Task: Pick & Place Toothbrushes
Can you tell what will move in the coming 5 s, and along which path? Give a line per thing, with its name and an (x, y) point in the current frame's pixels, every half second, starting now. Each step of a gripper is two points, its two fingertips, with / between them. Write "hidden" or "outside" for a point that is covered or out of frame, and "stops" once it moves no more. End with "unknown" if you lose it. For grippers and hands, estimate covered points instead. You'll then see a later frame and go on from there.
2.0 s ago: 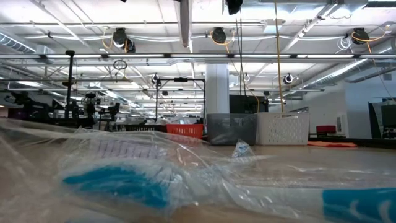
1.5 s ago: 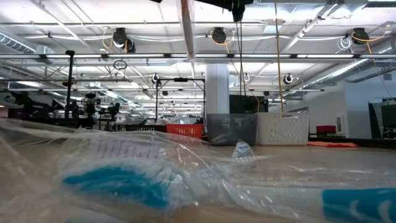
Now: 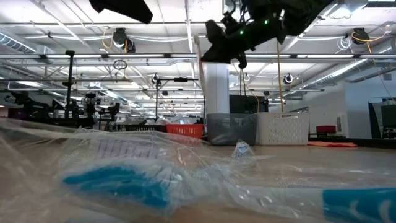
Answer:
wrapped reddish and white toothbrush: (200, 70) (190, 89) (188, 102) (189, 107) hidden hidden hidden hidden hidden hidden hidden
robot's left gripper: (151, 19)/(151, 17) (172, 46)/(172, 44) (170, 48)/(170, 45) (170, 49)/(170, 46) (169, 49)/(169, 47) (168, 51)/(168, 48) (162, 47)/(161, 45) (144, 24)/(142, 19) (117, 25)/(113, 21) (118, 25)/(114, 22) (120, 26)/(116, 23)
robot's right gripper: (203, 59)/(203, 59) (193, 87)/(193, 87) (194, 98)/(194, 98) (193, 101)/(193, 101) (196, 105)/(200, 106) (193, 103)/(199, 105) (172, 98)/(175, 101) (168, 96)/(167, 103) (214, 94)/(202, 108) (246, 132)/(230, 134) (254, 148)/(239, 144)

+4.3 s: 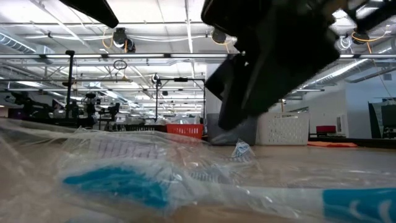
wrapped blue and white toothbrush: (201, 164) (201, 164) (188, 161) (174, 159) (163, 64) (161, 45) (163, 51) (166, 59) (173, 68) (169, 60) (164, 51)
wrapped purple and white toothbrush: (229, 173) (229, 173) (243, 178) (257, 183) stops
wrapped blue and white toothbrush: (254, 197) (254, 197) (263, 203) (272, 209) stops
robot's left gripper: (117, 25)/(113, 21) (119, 26)/(116, 23) (121, 26)/(117, 23) (125, 28)/(122, 26) (136, 14)/(133, 9) (145, 36)/(144, 32) (149, 47)/(147, 42) (151, 61)/(149, 57) (153, 75)/(151, 70) (156, 75)/(152, 57) (155, 65)/(152, 52)
robot's right gripper: (250, 108)/(232, 121) (259, 145)/(242, 143) (259, 164)/(246, 158) (245, 152)/(245, 152) (221, 75)/(221, 75) (217, 49)/(217, 49) (216, 50)/(216, 50) (216, 50)/(216, 50) (216, 51)/(216, 51) (215, 49)/(215, 49) (210, 41)/(210, 41)

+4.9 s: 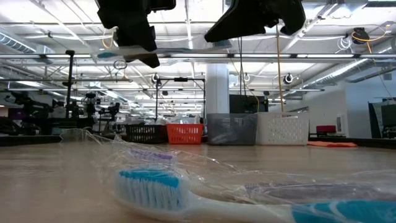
wrapped blue and white toothbrush: (164, 51) (166, 54) (163, 64) (186, 64) (205, 56) (217, 68) (220, 84) (218, 98) (217, 109) (223, 123) (224, 126)
robot's left gripper: (156, 66)/(152, 51) (153, 67)/(153, 66) (152, 78)/(152, 78) (178, 77)/(179, 77) (205, 66)/(206, 65) (220, 73)/(220, 72) (221, 96)/(221, 95) (222, 105)/(223, 104) (219, 111)/(222, 108) (217, 112)/(224, 106) (229, 108)/(235, 100)
robot's right gripper: (210, 41)/(210, 41) (210, 42)/(210, 42) (214, 27)/(213, 26) (229, 5)/(227, 6) outside outside outside stops

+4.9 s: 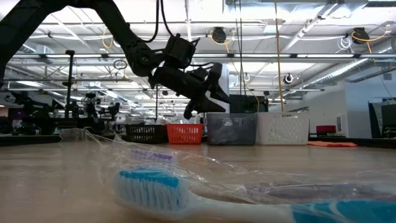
wrapped purple and white toothbrush: (257, 183) (257, 183) (257, 183) (257, 183) (257, 183) (257, 183) (257, 183) (258, 184) (262, 174) (238, 97) (197, 73)
robot's left gripper: (225, 109)/(231, 101) (240, 110)/(243, 102) (202, 131)/(201, 123) (141, 155)/(130, 152) (96, 161)/(70, 161) (102, 137)/(67, 135) (126, 122)/(97, 118) (131, 153)/(103, 153) (130, 155)/(130, 155) (143, 65)/(143, 65) (135, 27)/(135, 27)
robot's right gripper: outside outside outside outside outside outside outside outside outside outside/(241, 0) (211, 6)/(211, 11)

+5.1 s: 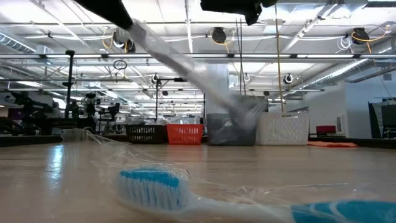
wrapped purple and white toothbrush: (189, 72) (181, 64) (174, 57) (173, 50) (169, 49) (180, 68) (185, 73) (187, 70) (187, 61) (183, 12) (180, 7)
robot's left gripper: (132, 29)/(132, 29) (137, 12)/(137, 12) (141, 4)/(141, 4) (143, 3)/(143, 3) outside (168, 7)/(168, 7) (168, 10)/(168, 10) (165, 10)/(165, 9) (139, 1)/outside outside outside
robot's right gripper: (205, 3)/(205, 8) (202, 5)/(201, 11) (184, 21)/(184, 28) (179, 28)/(180, 39) (175, 26)/(175, 40) (170, 23)/(170, 37) (171, 37)/(171, 38) (172, 39)/(172, 40) (177, 34)/(177, 35) outside outside

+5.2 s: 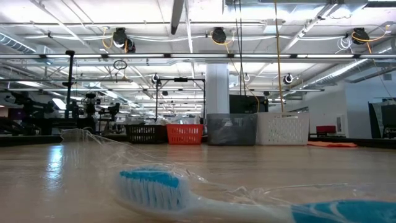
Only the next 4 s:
wrapped purple and white toothbrush: (178, 5) (180, 5) (185, 5) (177, 9) (170, 13) (162, 22) (155, 52) (147, 82) (148, 106)
robot's left gripper: outside outside outside outside outside (175, 14)/(175, 14) (168, 59)/(168, 59) (155, 80)/(155, 79) (156, 99)/(157, 99)

